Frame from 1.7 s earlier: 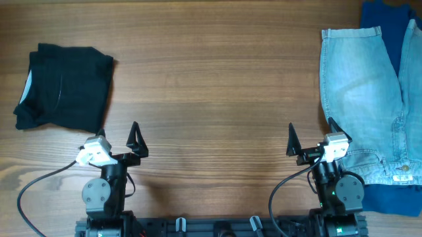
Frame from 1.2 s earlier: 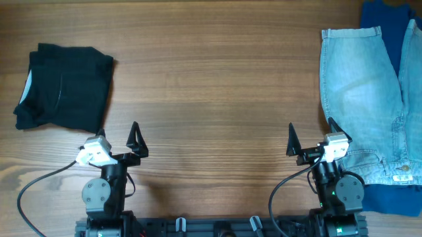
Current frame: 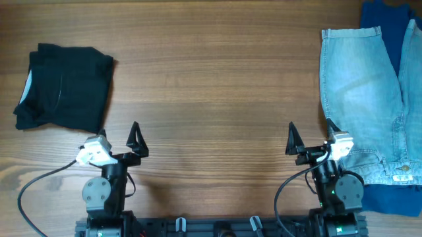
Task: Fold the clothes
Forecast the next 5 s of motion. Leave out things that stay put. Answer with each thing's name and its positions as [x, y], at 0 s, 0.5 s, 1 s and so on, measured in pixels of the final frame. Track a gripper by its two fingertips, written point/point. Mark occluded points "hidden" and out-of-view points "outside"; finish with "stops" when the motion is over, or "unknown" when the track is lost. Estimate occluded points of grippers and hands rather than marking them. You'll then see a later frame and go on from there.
light blue denim shorts: [375, 107] [375, 107] [375, 107] [375, 107] [338, 106] [302, 106] [265, 105] [241, 99] [216, 94] [196, 89] [195, 89]
dark blue garment: [390, 111] [389, 111] [389, 111] [388, 111] [384, 111] [379, 111] [374, 111] [374, 111] [374, 111] [375, 110] [382, 112]
robot's left gripper: [103, 129]/[135, 123] [110, 121]/[140, 113] [108, 116]/[139, 105] [108, 117]/[139, 106] [110, 118]/[141, 107] [111, 118]/[141, 107] [162, 137]/[184, 122] [192, 143]/[192, 143] [102, 91]/[115, 76] [139, 131]/[165, 113] [146, 136]/[172, 119]
robot's right gripper: [292, 123]/[325, 119] [295, 116]/[329, 118] [311, 118]/[343, 129] [336, 128]/[339, 130] [291, 102]/[291, 102] [186, 101]/[206, 94] [264, 100]/[295, 107] [265, 102]/[296, 109] [277, 103]/[308, 112] [321, 117]/[322, 117] [368, 123]/[371, 127]

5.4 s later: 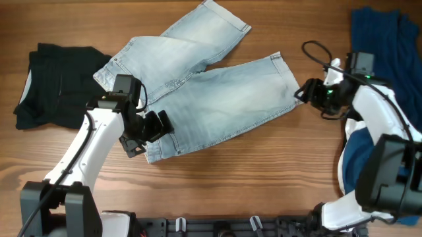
light blue denim shorts: [195, 89] [207, 92] [219, 95] [221, 96] [221, 96] [220, 97] [216, 97] [208, 95] [201, 91] [197, 90] [196, 90]
robot's left gripper: [145, 149]/[172, 131] [145, 150]/[172, 133] [162, 169]/[186, 146] [171, 174]/[184, 148] [173, 169]/[181, 150] [181, 163]/[181, 162] [169, 160]/[170, 160] [140, 136]/[140, 136] [124, 109]/[124, 108] [113, 110]/[125, 82] [130, 132]/[145, 106]
robot's right gripper: [296, 95]/[311, 102] [303, 109]/[303, 109] [330, 122]/[331, 123] [330, 122]/[331, 123] [330, 123]/[331, 123] [330, 122]/[331, 123] [344, 121]/[345, 122] [300, 56]/[301, 56] [261, 34]/[267, 35] [268, 67]/[291, 76] [254, 72]/[267, 79]

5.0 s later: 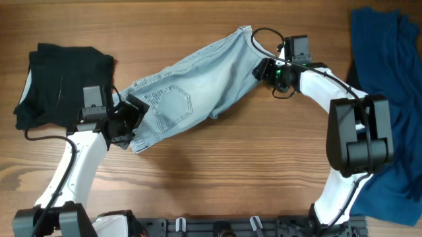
light blue denim shorts: [196, 90] [228, 105] [231, 105] [231, 107] [232, 105] [221, 106] [211, 107] [203, 105] [198, 104] [205, 104] [218, 104]
robot's left gripper: [130, 132]/[145, 106] [131, 133]/[145, 107] [131, 133]/[145, 107] [131, 134]/[145, 108] [134, 128]/[154, 107] [172, 127]/[173, 126] [140, 107]/[141, 106] [138, 92]/[139, 92] [142, 87]/[143, 87] [159, 86]/[159, 86] [207, 86]/[208, 86]
robot's right gripper: [254, 72]/[267, 79] [299, 113]/[303, 116] [289, 82]/[290, 82] [273, 67]/[280, 70] [289, 74]/[301, 79] [289, 79]/[301, 84] [250, 98]/[250, 98] [185, 131]/[185, 131] [201, 105]/[207, 104] [265, 114]/[271, 114] [265, 117]/[268, 117]

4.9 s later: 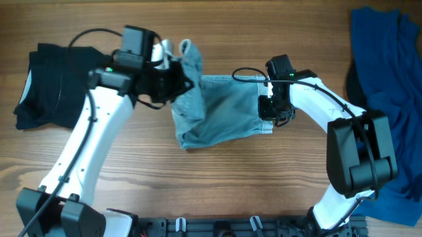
light blue denim shorts: [217, 103] [224, 104] [229, 105] [232, 106] [232, 106] [229, 106] [232, 111] [237, 118] [238, 119] [238, 118] [178, 100]
robot's left gripper: [193, 85]/[194, 85] [219, 91]/[220, 91] [229, 88]/[230, 87] [237, 92]/[243, 91] [219, 89]/[239, 84] [182, 53]/[206, 49] [174, 101]/[193, 99] [174, 124]/[198, 118] [191, 92]/[214, 85] [236, 107]/[237, 107] [166, 67]/[167, 67]
robot's right gripper: [265, 117]/[269, 117] [265, 117]/[267, 118] [264, 118]/[267, 118] [269, 118]/[271, 118] [278, 94]/[286, 95] [241, 123]/[248, 123] [255, 127]/[264, 129] [280, 105]/[292, 108] [281, 103]/[295, 106] [281, 105]/[295, 108] [283, 107]/[298, 110]

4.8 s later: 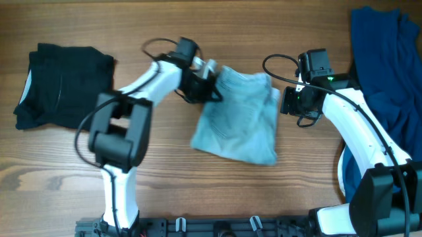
light blue denim shorts: [238, 117] [88, 75] [50, 81] [45, 92] stops
folded black garment: [65, 88] [59, 91] [54, 94] stops
robot's left gripper: [217, 99]/[218, 99] [47, 50]/[48, 49] [10, 66]/[13, 63] outside/[22, 57] [104, 64]/[132, 52] [123, 120]/[157, 113] [117, 117]/[156, 116] [116, 122]/[155, 122] stops
robot's right gripper: [283, 107]/[298, 110] [284, 108]/[299, 112] [284, 109]/[299, 113] [283, 110]/[300, 113] [261, 80]/[288, 86] [268, 105]/[297, 112] [285, 113]/[320, 114] [278, 114]/[311, 116] [292, 118]/[328, 116] [299, 123]/[336, 118] [291, 125]/[327, 117]

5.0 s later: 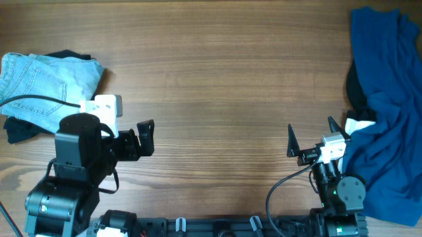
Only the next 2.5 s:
robot's left gripper: [116, 123]/[155, 122] [116, 123]/[155, 122] [102, 141]/[143, 138] [113, 126]/[148, 126] [116, 126]/[150, 127] [117, 126]/[151, 127]

